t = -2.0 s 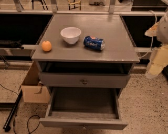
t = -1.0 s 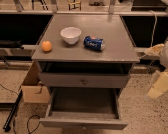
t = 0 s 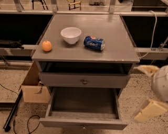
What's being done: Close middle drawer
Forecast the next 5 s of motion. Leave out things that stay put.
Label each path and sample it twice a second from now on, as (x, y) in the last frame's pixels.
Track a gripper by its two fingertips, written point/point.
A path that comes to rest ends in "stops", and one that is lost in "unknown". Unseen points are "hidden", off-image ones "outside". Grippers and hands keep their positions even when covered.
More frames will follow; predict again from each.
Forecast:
robot gripper: (138, 68)/(133, 120) (134, 79)/(125, 127) (131, 83)/(118, 125) (122, 85)/(107, 124) (116, 90)/(102, 124) (113, 95)/(100, 123) (110, 101)/(97, 122) (106, 115)/(103, 122) (106, 118)/(106, 121) (107, 117)/(108, 120) (107, 118)/(108, 120)

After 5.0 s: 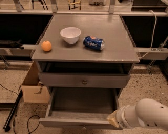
robot gripper: (107, 118)/(108, 120) (106, 120)/(107, 123) (104, 125)/(106, 127) (103, 128)/(105, 130) (102, 129)/(103, 131) (100, 128)/(101, 131) (98, 127)/(100, 130) (96, 128)/(98, 130) (94, 128)/(96, 131) (95, 127)/(96, 129) (94, 125)/(95, 128)

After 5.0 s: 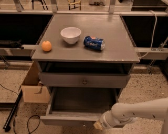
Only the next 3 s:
gray drawer with metal knob: (84, 107) (84, 97) (84, 93) (84, 91) (84, 88) stops
robot gripper: (94, 125)/(95, 128) (94, 117)/(96, 120) (94, 115)/(96, 118) (94, 110)/(95, 113) (94, 105)/(96, 107) (93, 106)/(95, 108) (93, 106)/(95, 109)

